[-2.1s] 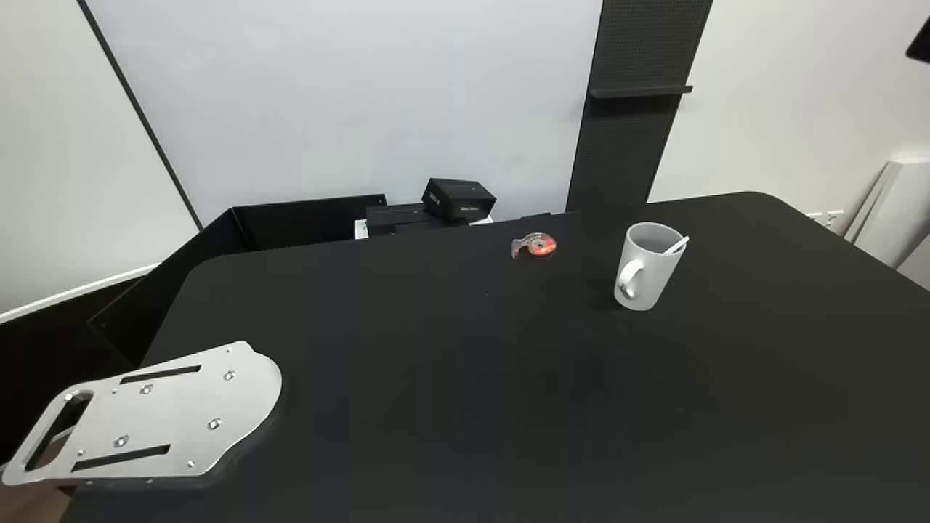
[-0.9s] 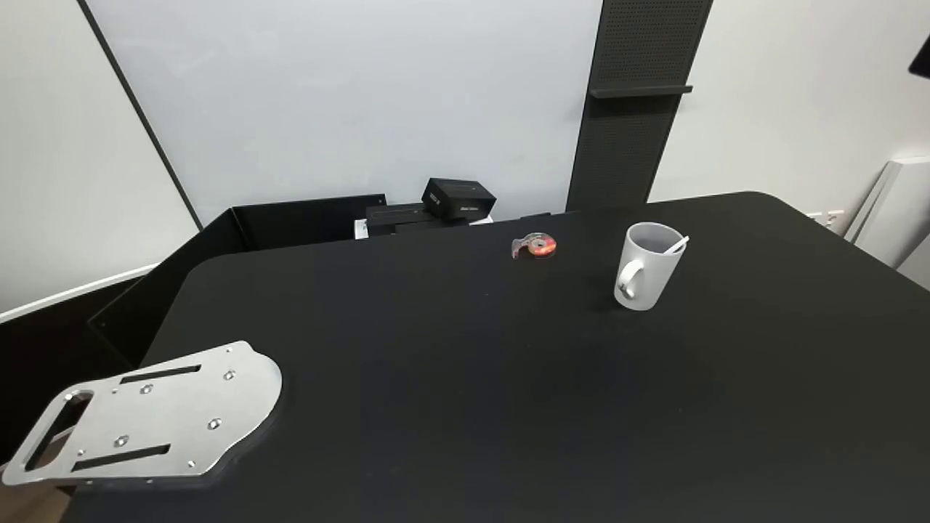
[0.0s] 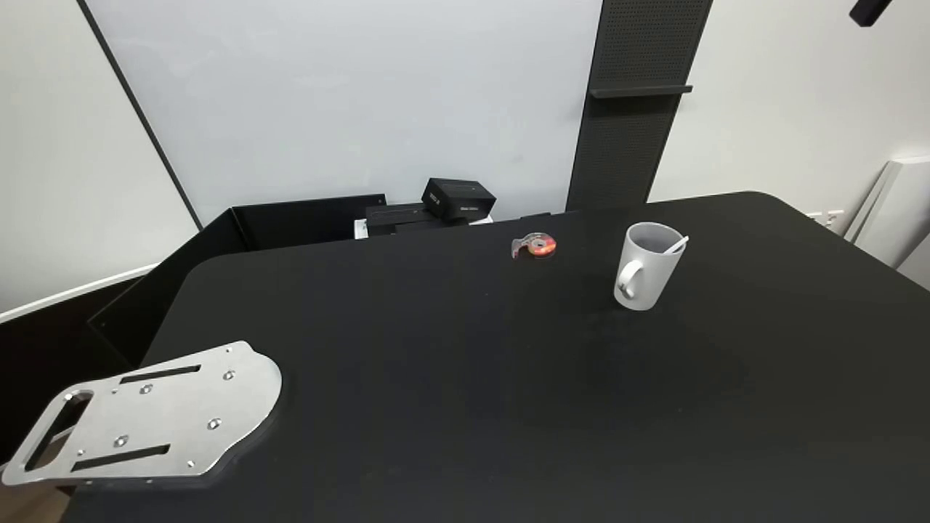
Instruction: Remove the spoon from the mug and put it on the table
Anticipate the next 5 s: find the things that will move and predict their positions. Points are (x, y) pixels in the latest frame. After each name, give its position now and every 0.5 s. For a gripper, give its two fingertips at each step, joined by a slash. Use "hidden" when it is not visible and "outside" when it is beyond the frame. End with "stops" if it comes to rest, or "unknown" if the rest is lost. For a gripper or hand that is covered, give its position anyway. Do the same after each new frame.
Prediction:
gripper: outside/(863, 16) outside/(869, 10) outside/(872, 5) outside outside/(868, 4) (927, 96)/(840, 50) (874, 137)/(796, 99) (832, 154)/(764, 117) (792, 178)/(732, 140) (765, 198)/(709, 161) (751, 215)/(697, 179)

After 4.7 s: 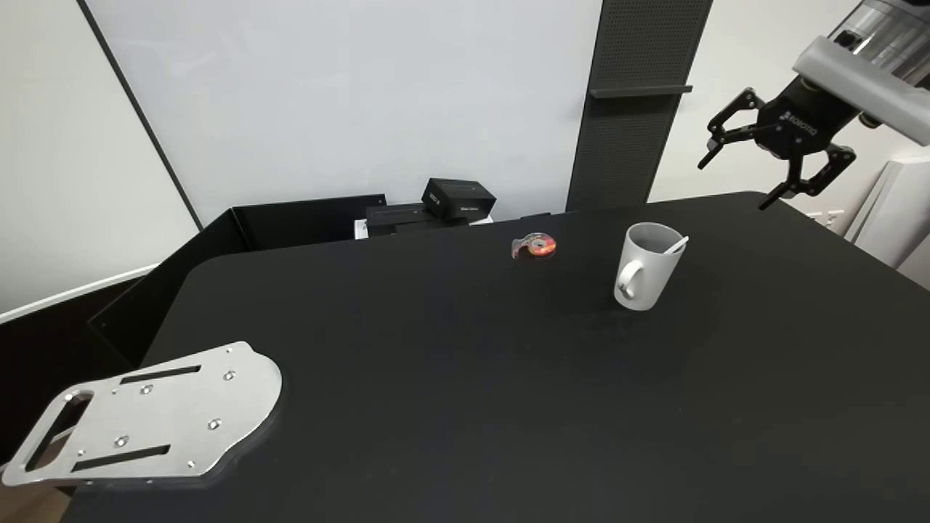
gripper: (758, 206)/(703, 170) (744, 222)/(690, 187) (730, 234)/(677, 200) (725, 241)/(672, 208) (725, 242)/(673, 209) (724, 242)/(672, 209) (718, 237)/(667, 205) (714, 245)/(663, 214) (704, 245)/(663, 220) (684, 242)/(670, 233) (676, 238)/(675, 237)

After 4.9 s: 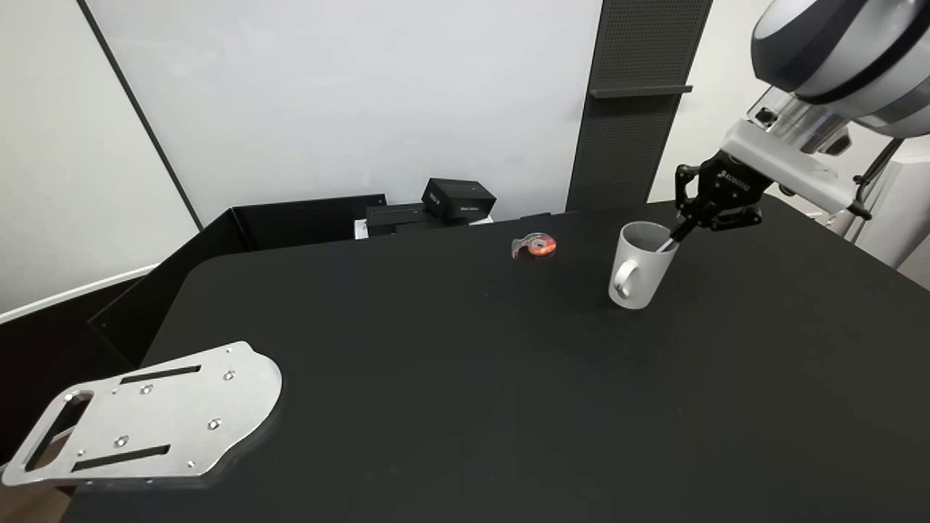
white plastic spoon: (648, 266) (649, 247) (649, 227) (650, 204) (655, 172) (672, 194) (700, 254) (728, 302) (721, 332) (703, 334) (698, 331)
gripper: (676, 238)/(675, 237) (674, 219)/(673, 218) (677, 197)/(676, 196) (681, 169)/(679, 168) (688, 123)/(686, 122) (710, 143)/(708, 142) (747, 206)/(746, 205) (782, 270)/(780, 269) (780, 310)/(775, 306) (772, 283)/(744, 260) (768, 205)/(723, 169)

